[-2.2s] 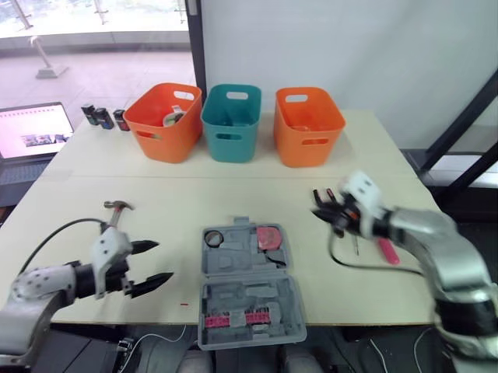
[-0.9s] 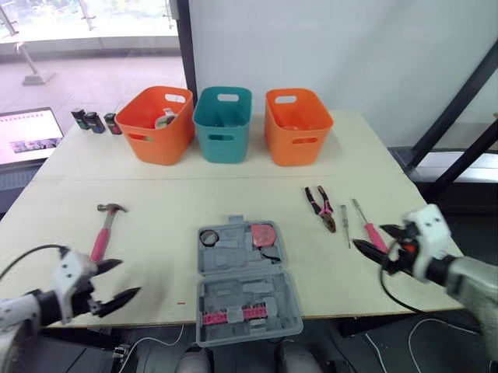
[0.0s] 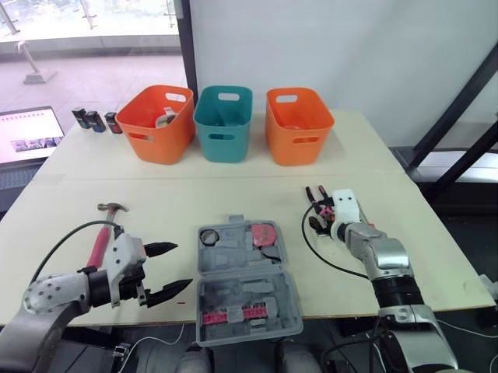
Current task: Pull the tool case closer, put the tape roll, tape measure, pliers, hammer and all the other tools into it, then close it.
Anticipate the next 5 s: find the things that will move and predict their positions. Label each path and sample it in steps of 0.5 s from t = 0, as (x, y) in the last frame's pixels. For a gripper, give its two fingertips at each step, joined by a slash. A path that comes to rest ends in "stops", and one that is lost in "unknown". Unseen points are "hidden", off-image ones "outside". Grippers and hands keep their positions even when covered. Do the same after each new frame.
pink and black pliers: (321, 209) (318, 207) (275, 190) (230, 248) (230, 251) (225, 255) (226, 256) (226, 256) (226, 257) (228, 259) (232, 261)
left gripper: (178, 246)/(193, 280) (177, 245)/(192, 277) (159, 241)/(176, 270) (143, 263)/(157, 296) (151, 256)/(164, 292) (152, 251)/(165, 289) (153, 249)/(165, 288) (153, 246)/(166, 283) stops
right gripper: (310, 221)/(327, 207) (320, 220)/(327, 214) (284, 205)/(291, 198) (250, 251)/(252, 243) (247, 253)/(249, 245) (242, 256)/(243, 248) (236, 260)/(239, 249) (226, 256)/(226, 249) (220, 256)/(222, 252) (218, 265)/(220, 260) (218, 270)/(219, 265)

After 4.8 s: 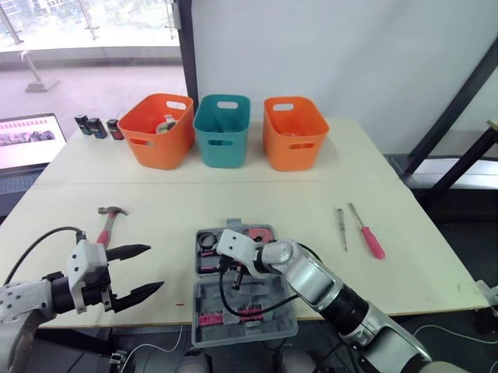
grey tool case: (243, 286) (243, 286) (243, 286) (243, 286) (245, 281) (246, 263) (242, 246) (239, 249) stops
pink and black pliers: (231, 261) (233, 262) (233, 261) (233, 260) (236, 256) (240, 240) (238, 226) (234, 229) stops
pink-handled hammer: (105, 237) (105, 237) (105, 237) (105, 237) (108, 235) (113, 231) (110, 232) (105, 235) stops
black tape roll: (207, 240) (207, 240) (207, 240) (208, 240) (211, 236) (216, 221) (216, 208) (212, 211) stops
pink tape measure: (261, 238) (261, 238) (261, 238) (261, 238) (264, 235) (267, 223) (265, 211) (261, 213) stops
left gripper: (151, 247)/(164, 281) (153, 248)/(167, 282) (177, 267)/(182, 282) (195, 279)/(193, 282) (204, 274)/(201, 276) (210, 254)/(208, 256) (209, 237)/(207, 239) (205, 241)/(203, 243) (203, 243)/(201, 246) (199, 245)/(197, 248) (190, 249)/(189, 253)
right gripper: (216, 270)/(218, 264) (220, 271)/(222, 266) (273, 267)/(274, 261) (295, 267)/(296, 261) (280, 266)/(281, 261) (277, 251)/(279, 246) (273, 237)/(274, 233) (269, 239)/(271, 234) (268, 240)/(269, 235) (271, 239)/(272, 234) (279, 236)/(280, 232)

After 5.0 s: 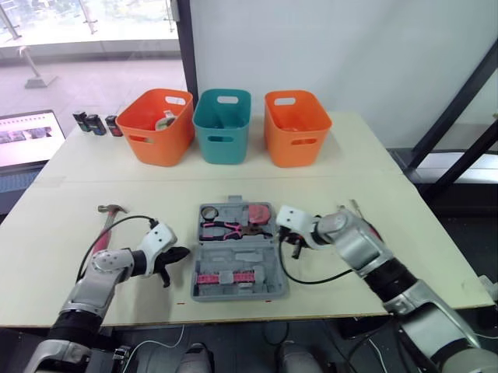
thin clear tester screwdriver: (345, 226) (345, 226) (345, 226) (345, 226) (345, 226) (345, 226) (315, 229) (263, 233) (220, 241) (216, 248) (216, 249)
left gripper: (190, 249)/(189, 253) (97, 246)/(104, 254) (16, 272)/(47, 285) (39, 264)/(68, 279) (142, 252)/(160, 281) (182, 243)/(197, 277) (171, 245)/(185, 278) (151, 251)/(164, 284) (137, 257)/(148, 290) (142, 257)/(153, 292) (146, 255)/(157, 289)
right gripper: (279, 236)/(280, 232) (348, 232)/(359, 216) (393, 257)/(417, 236) (387, 247)/(413, 228) (346, 233)/(371, 222) (335, 228)/(350, 223) (311, 231)/(318, 227) (266, 236)/(270, 231) (228, 243)/(229, 237) (220, 251)/(221, 244) (221, 252)/(222, 245)

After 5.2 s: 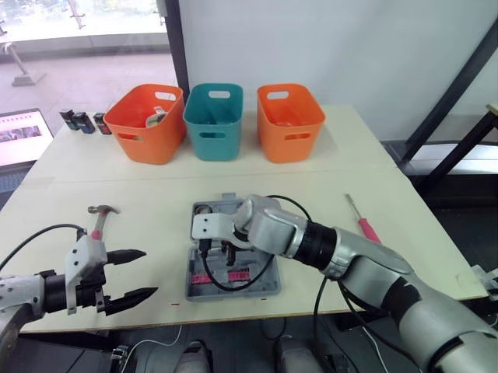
left gripper: (146, 253)/(159, 288) (149, 250)/(161, 284) (149, 249)/(161, 283) (149, 248)/(161, 281) (150, 249)/(162, 281) (151, 248)/(164, 281) (152, 246)/(166, 277) (151, 246)/(165, 276) (150, 244)/(164, 274) stops
right gripper: (223, 253)/(224, 246) (223, 253)/(224, 247) (219, 254)/(220, 248) (216, 254)/(217, 248) (214, 257)/(217, 247) (212, 266)/(217, 243) (220, 253)/(224, 247) (215, 251)/(218, 248) (212, 253)/(214, 249) (213, 248)/(215, 244) (213, 239)/(216, 235)

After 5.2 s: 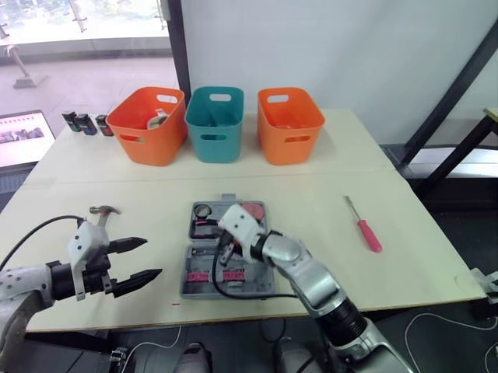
grey tool case: (227, 249) (231, 249) (232, 249) (234, 249) (235, 249) stops
pink and black pliers: (223, 228) (228, 229) (229, 229) (231, 229) stops
thin clear tester screwdriver: (217, 252) (222, 252) (223, 252) (225, 251) stops
pink-handled hammer: (96, 236) (101, 235) (102, 235) (104, 232) (105, 232) (105, 232) (108, 230) (112, 222) (115, 214) (132, 217) (169, 235)
black tape roll: (202, 211) (206, 211) (207, 211) (209, 210) stops
pink tape measure: (252, 211) (256, 213) (257, 213) (259, 213) (260, 213) stops
left gripper: (148, 240)/(163, 270) (53, 263)/(77, 283) (13, 275)/(42, 292) (43, 255)/(76, 258) (88, 222)/(119, 222) (95, 218)/(124, 219) (102, 226)/(119, 229) (109, 216)/(123, 218) (115, 206)/(127, 206) (135, 207)/(144, 208) (176, 226)/(181, 231)
right gripper: (213, 235)/(216, 232) (347, 244)/(362, 230) (402, 256)/(427, 239) (347, 227)/(371, 208) (262, 236)/(279, 205) (240, 238)/(253, 204) (244, 236)/(256, 202) (250, 237)/(264, 204) (257, 237)/(273, 207) (266, 236)/(284, 208) (279, 234)/(298, 207)

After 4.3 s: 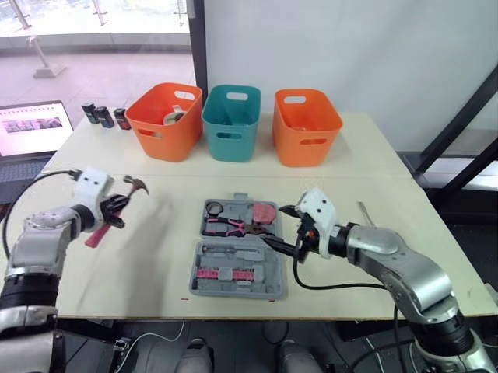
pink-handled hammer: (117, 210) (154, 228) (191, 246) (222, 260) (228, 260) (235, 260) stops
left gripper: (119, 200)/(129, 199) (160, 219)/(166, 222) (200, 237)/(204, 244) (234, 253)/(234, 263) (239, 254)/(239, 264) (244, 256)/(244, 264) (249, 256)/(248, 264) (252, 253)/(251, 262) (252, 259)/(251, 267) (253, 258)/(252, 266) (255, 254)/(253, 261)
right gripper: (261, 237)/(278, 208) (273, 235)/(292, 207) (286, 232)/(307, 206) (296, 231)/(318, 206) (296, 235)/(319, 211) (296, 239)/(319, 216) (295, 241)/(319, 219) (294, 243)/(319, 221) (294, 243)/(319, 222) (292, 244)/(317, 223) (291, 245)/(316, 224)

